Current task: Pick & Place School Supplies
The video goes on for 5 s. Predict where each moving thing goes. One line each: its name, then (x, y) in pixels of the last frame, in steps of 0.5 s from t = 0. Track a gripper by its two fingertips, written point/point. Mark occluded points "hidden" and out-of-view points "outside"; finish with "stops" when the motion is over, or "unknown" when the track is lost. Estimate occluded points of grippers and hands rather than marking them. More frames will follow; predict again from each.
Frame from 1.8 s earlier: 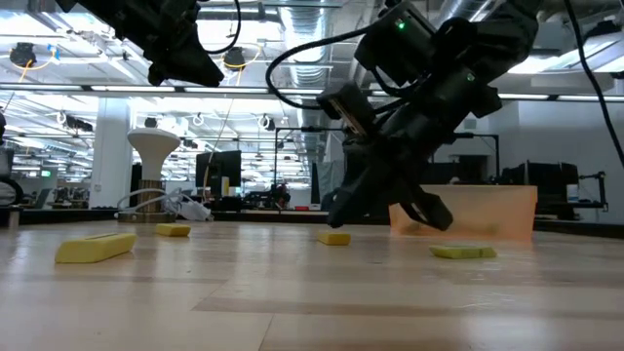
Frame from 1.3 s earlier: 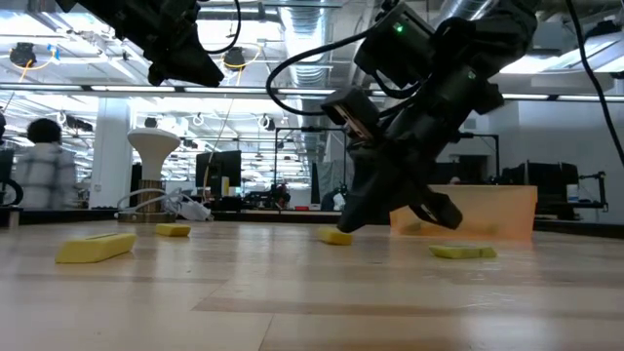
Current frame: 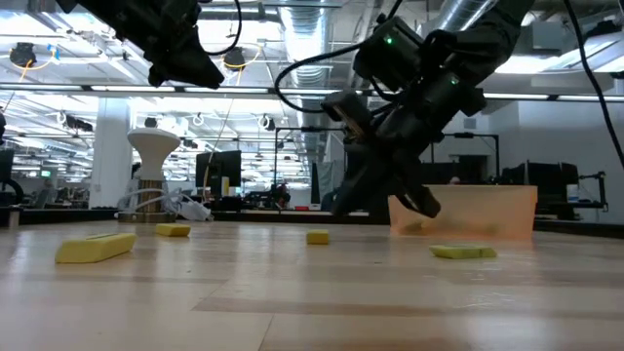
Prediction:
robot's right gripper: (330, 215)/(330, 215) (308, 186)/(310, 190) (307, 182)/(327, 209) (309, 184)/(326, 207) (285, 195)/(302, 220) (296, 208)/(314, 231) (309, 221)/(330, 243) (327, 238)/(349, 259) (325, 237)/(347, 258) (312, 224)/(333, 247) (342, 227)/(365, 248)

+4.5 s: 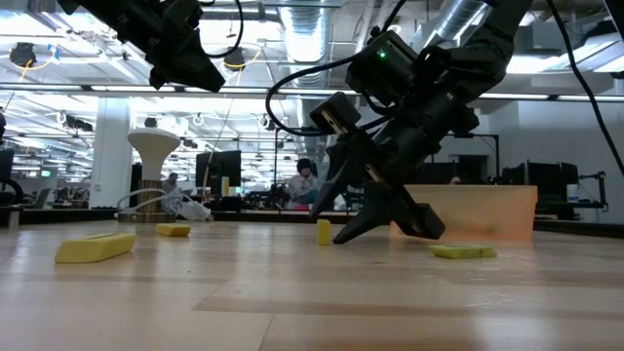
yellow eraser: (324, 232) (324, 232) (324, 232) (324, 232) (324, 232) (324, 232) (324, 232) (324, 232) (326, 231) (372, 151) (547, 40)
robot's right gripper: (312, 224)/(333, 247) (342, 227)/(365, 248) (342, 131)/(363, 152) (318, 147)/(346, 159) (306, 170)/(340, 181) (311, 190)/(346, 199) (306, 199)/(341, 209) (306, 230)/(340, 241) (323, 243)/(327, 244) (346, 161)/(349, 163) (553, 52)/(554, 54)

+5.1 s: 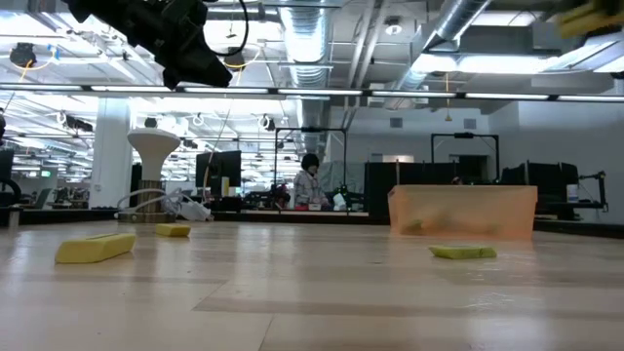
robot's left gripper: (229, 86)/(231, 80) (231, 88)/(234, 82) (231, 88)/(234, 82) (239, 68)/(240, 60) (210, 77)/(209, 69) (169, 153)/(169, 153) (183, 202)/(183, 202) (187, 209)/(187, 209) (162, 229)/(162, 229) (137, 245)/(137, 245) (122, 246)/(122, 246)
robot's right gripper: (607, 26)/(608, 29) outside outside outside (504, 4)/(517, 36) (420, 23)/(427, 43) stops

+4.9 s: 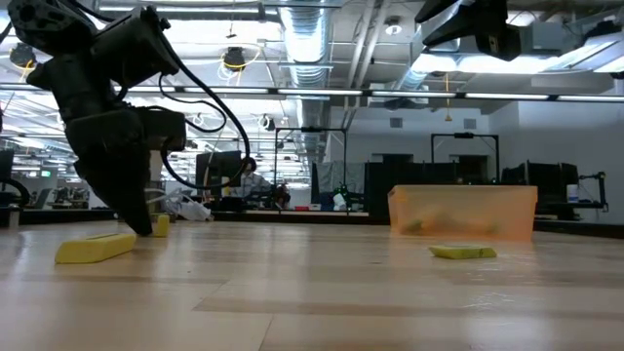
yellow eraser: (162, 225) (162, 225) (162, 225) (162, 225) (162, 225) (162, 225) (162, 225) (161, 225) (173, 218) hidden hidden
robot's left gripper: (131, 246)/(131, 246) (52, 210)/(52, 210) (84, 165)/(81, 164) (177, 131)/(152, 127) (184, 177)/(149, 179) (179, 191)/(143, 195) (186, 196)/(158, 198) (172, 223)/(143, 224) (143, 241)/(139, 242) (275, 106)/(275, 105) outside
robot's right gripper: (418, 25)/(424, 44) (419, 30)/(425, 48) (407, 36)/(414, 53) (404, 32)/(409, 50) (410, 27)/(414, 46) (408, 24)/(412, 43) (406, 21)/(409, 40) (406, 21)/(409, 40) (406, 22)/(409, 41) outside/(377, 12) outside

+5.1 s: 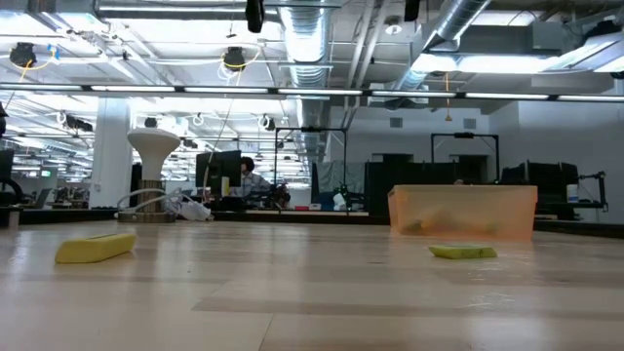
robot's left gripper: outside outside outside outside outside outside (275, 15)/outside (232, 12)/outside (235, 11)/outside (247, 16)/outside (257, 17)/outside

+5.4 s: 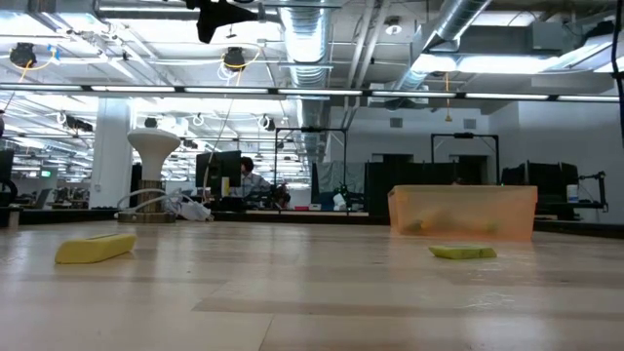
robot's left gripper: (257, 17)/outside (257, 17)/outside (251, 34)/(252, 12) (207, 77)/(207, 76) (180, 102)/(180, 102) (134, 199)/(134, 199) (73, 245)/(73, 245) (71, 210)/(71, 210) (107, 219)/(108, 217) (97, 232)/(99, 222) (96, 230)/(101, 209)
robot's right gripper: outside outside outside (428, 73)/(431, 81) (356, 55)/(356, 55) (341, 15)/(341, 15) (337, 4)/(337, 4) (337, 10)/(337, 10) stops

